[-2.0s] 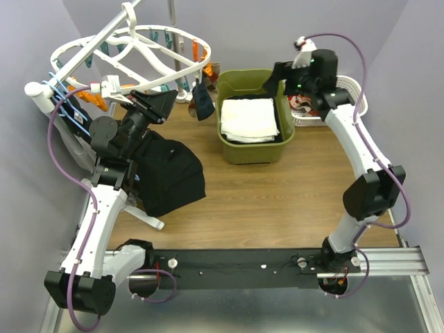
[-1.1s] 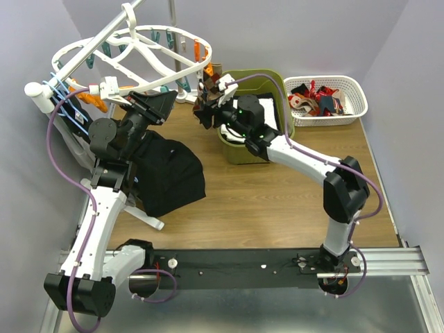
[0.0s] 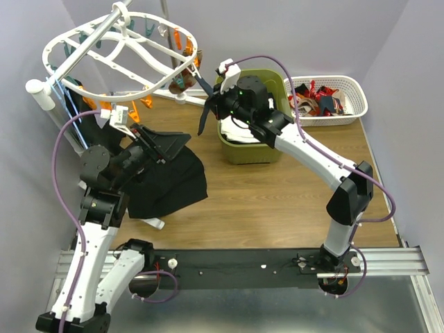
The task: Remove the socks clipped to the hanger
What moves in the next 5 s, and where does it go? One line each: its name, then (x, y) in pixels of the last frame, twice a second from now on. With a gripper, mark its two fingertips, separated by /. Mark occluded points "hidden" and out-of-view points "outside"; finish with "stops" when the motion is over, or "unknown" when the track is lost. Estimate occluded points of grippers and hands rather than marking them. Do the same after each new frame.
dark navy sock: (206, 104) (207, 105) (207, 106) (210, 107) (212, 107) (214, 109) (213, 108) (213, 110) (239, 102) (292, 85) (320, 89)
brown argyle sock: (186, 74) (200, 83) (198, 82) (201, 86) (199, 88) (199, 89) (197, 93) (197, 96) (198, 97) (201, 104) (201, 109)
white round clip hanger: (120, 56) (119, 56) (119, 55) (118, 55) (117, 54) (117, 54) (113, 52) (113, 48) (116, 46) (120, 43) (121, 44)
robot's left gripper: (184, 132)/(190, 133) (194, 96)/(203, 92) (191, 84)/(202, 74) (188, 88)/(198, 75) (194, 82)/(197, 78) (191, 82)/(194, 79) (183, 86)/(192, 75) (182, 76)/(183, 74) (184, 75)/(186, 73) (187, 80)/(190, 79) (179, 85)/(182, 84)
robot's right gripper: (206, 102)/(206, 102) (208, 105)/(208, 105) (209, 104)/(209, 104) (212, 105)/(212, 105) (214, 105)/(214, 105) (216, 107)/(216, 107) (216, 108)/(216, 108) (218, 107)/(218, 107) (228, 103)/(228, 103) (302, 68)/(302, 68) (320, 85)/(334, 89)

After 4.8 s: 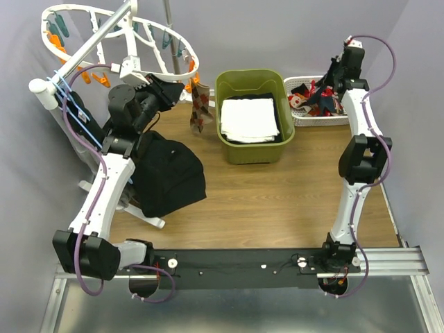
dark navy sock: (322, 87) (317, 93) (318, 97) stops
brown argyle sock: (201, 108) (203, 110) (205, 110) (204, 109) (206, 107) (213, 110) (217, 111) (221, 111) (223, 110) (224, 112) (231, 115)
white round clip hanger: (120, 43) (122, 45) (126, 47) (127, 48) (128, 48) (129, 48) (130, 48) (132, 47) stops
black garment: (149, 163) (142, 155) (142, 155) (142, 155) (142, 156) (145, 158) (146, 159) stops
robot's left gripper: (180, 85)/(183, 84) (178, 85)/(180, 85) (179, 86)/(181, 86) (180, 86)/(181, 85) (180, 95)/(186, 92) (200, 109)/(209, 108) (202, 78)/(215, 69) (198, 83)/(213, 72) (195, 77)/(210, 67) (198, 75)/(203, 72) (197, 73)/(202, 70)
robot's right gripper: (326, 78)/(327, 78) (307, 99)/(326, 105) (217, 107)/(234, 98) (207, 116)/(209, 114) (210, 102)/(210, 102) (219, 103)/(219, 103) (223, 106)/(223, 106) (225, 102)/(225, 102) (226, 102)/(226, 102) (227, 103)/(227, 103) (238, 101)/(238, 101)

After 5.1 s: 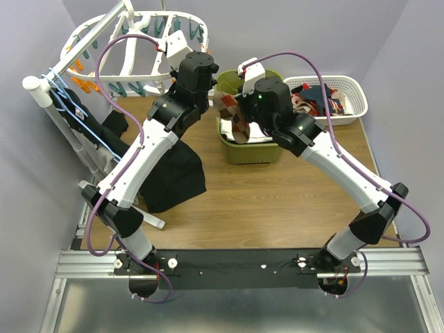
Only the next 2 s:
brown argyle sock: (233, 115) (264, 107) (316, 78) (313, 102) (328, 100)
robot's left gripper: (197, 73)/(202, 70) (192, 76)/(205, 70) (205, 80)/(222, 78) (238, 134)/(246, 142) (230, 170)/(235, 179)
robot's right gripper: (242, 101)/(242, 101) (282, 86)/(282, 86) (330, 57)/(330, 57) (311, 94)/(329, 99) (282, 123)/(306, 126)

